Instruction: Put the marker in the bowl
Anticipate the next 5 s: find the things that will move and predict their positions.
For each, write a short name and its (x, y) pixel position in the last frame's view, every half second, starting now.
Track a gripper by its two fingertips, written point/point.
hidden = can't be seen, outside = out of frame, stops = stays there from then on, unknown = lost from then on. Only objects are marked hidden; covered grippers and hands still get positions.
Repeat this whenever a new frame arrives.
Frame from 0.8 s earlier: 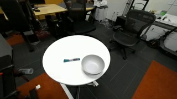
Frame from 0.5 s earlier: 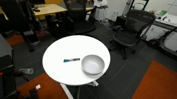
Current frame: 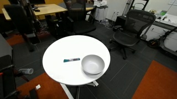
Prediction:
gripper: (38, 42)/(38, 32) (40, 47)/(41, 37) (46, 52)/(48, 42) (52, 55)/(53, 46) (58, 57)/(58, 48) (64, 59)/(64, 51) (67, 62)/(67, 54) (70, 64)/(70, 56) (72, 64)/(71, 58) (72, 62)/(72, 60) (72, 59)/(72, 57)

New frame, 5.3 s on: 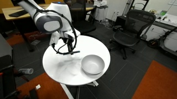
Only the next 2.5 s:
teal marker: (72, 53) (78, 49) (84, 47) (90, 52) (91, 58) (91, 64)
gripper: (72, 54)/(72, 53) (77, 49)/(77, 48) (86, 48)/(85, 46) (93, 54)/(92, 52) (95, 61)/(95, 59) (96, 64)/(95, 59)

